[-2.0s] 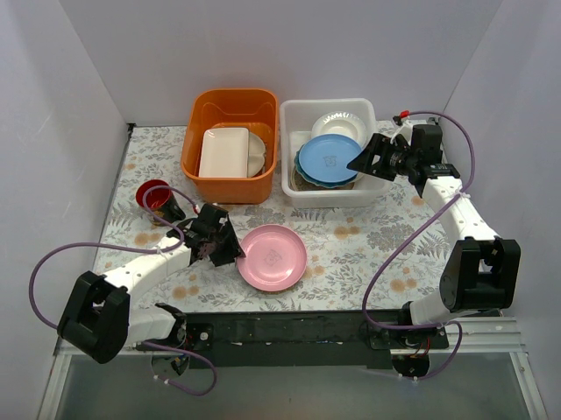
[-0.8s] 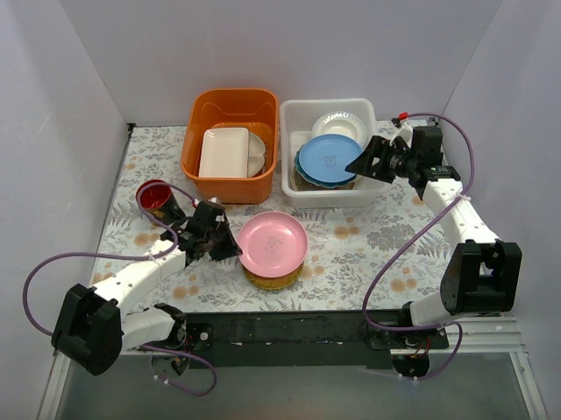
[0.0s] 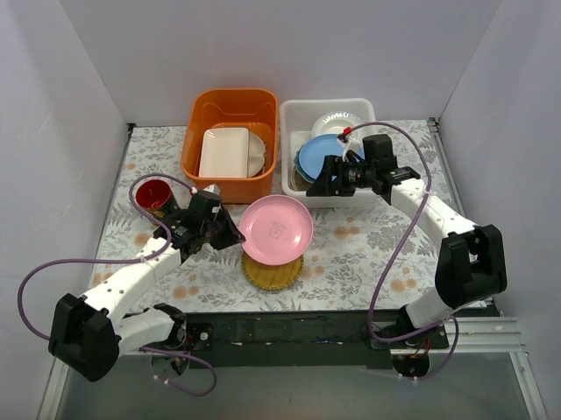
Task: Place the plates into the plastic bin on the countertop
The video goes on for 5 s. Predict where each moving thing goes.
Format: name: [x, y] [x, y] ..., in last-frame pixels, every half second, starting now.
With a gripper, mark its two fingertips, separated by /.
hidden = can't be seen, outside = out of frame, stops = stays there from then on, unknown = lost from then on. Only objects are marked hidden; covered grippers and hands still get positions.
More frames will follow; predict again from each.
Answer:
pink plate: [276, 230] [277, 227] [277, 225] [278, 224] [278, 222] [277, 221] [275, 218] [292, 193] [310, 166] [323, 153] [326, 154]
robot's left gripper: [243, 239]/[244, 238] [243, 236]/[244, 235] [243, 235]/[244, 234] [243, 231]/[245, 231] [237, 233]/[254, 225] [232, 234]/[258, 222] [231, 225]/[256, 215] [234, 225]/[258, 215] [236, 227]/[259, 218] stops
robot's right gripper: [307, 193]/[321, 193] [294, 204]/[307, 203] [294, 207]/[299, 207] [298, 209]/[298, 209] [296, 208]/[296, 208] [296, 207]/[296, 207] [295, 206]/[295, 206] [304, 188]/[304, 188] [334, 159]/[334, 159] [349, 150]/[349, 150] [355, 147]/[355, 147]

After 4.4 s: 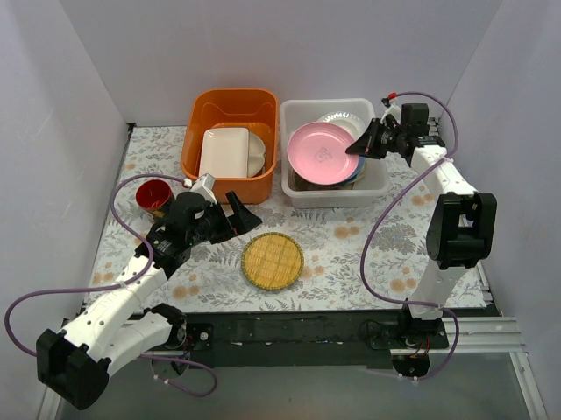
pink plate: [323, 153] [326, 154] [329, 154] [331, 155] stops
robot's left gripper: [237, 229]/[261, 220] [239, 229]/[262, 220] [239, 231]/[263, 222] [239, 232]/[263, 223] [239, 233]/[263, 224] [239, 235]/[263, 226] [238, 241]/[263, 231] [239, 244]/[264, 233] [238, 245]/[264, 234] [234, 252]/[260, 241] [233, 258]/[259, 247]
robot's right gripper: [348, 151]/[348, 151] [354, 147]/[354, 147] [355, 152]/[355, 152] [355, 153]/[357, 154] [351, 143]/[368, 150] [351, 131]/[368, 137] [321, 161]/[337, 163] [317, 211]/[333, 210] [310, 247]/[324, 245] [305, 260]/[316, 261] [301, 260]/[309, 263]

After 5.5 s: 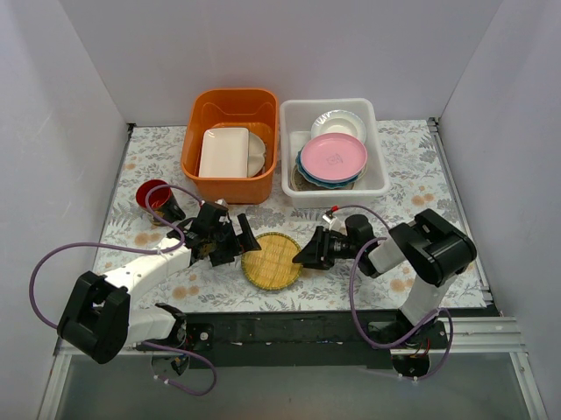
yellow woven plate: [273, 261] [273, 261] [273, 261] [276, 257] [280, 249] [286, 237] [293, 224] [295, 210] [299, 184] [312, 168] [327, 156]
robot's left gripper: [234, 259]/[260, 248] [236, 260]/[261, 248] [236, 259]/[261, 248] [234, 256]/[260, 246] [228, 244]/[255, 235] stops
robot's right gripper: [293, 260]/[299, 264] [294, 263]/[294, 263] [295, 263]/[295, 263] [298, 258]/[298, 258] [300, 246]/[300, 246] [308, 236]/[308, 236] [316, 224]/[316, 224] [319, 212]/[319, 212] [323, 186]/[323, 186] [335, 173]/[335, 173] [349, 161]/[349, 161]

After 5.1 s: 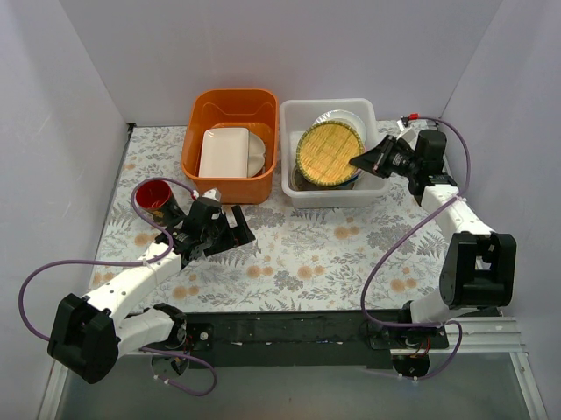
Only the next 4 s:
yellow woven plate: [330, 153] [338, 147] [340, 143] [341, 150] [339, 155] stops
robot's right gripper: [351, 161]/[351, 161] [358, 155]/[358, 155] [360, 152]/[360, 152] [360, 158]/[360, 158] [360, 161]/[360, 161] [356, 157]/[365, 165] [355, 143]/[373, 149] [338, 154]/[366, 152] [334, 187]/[361, 181]

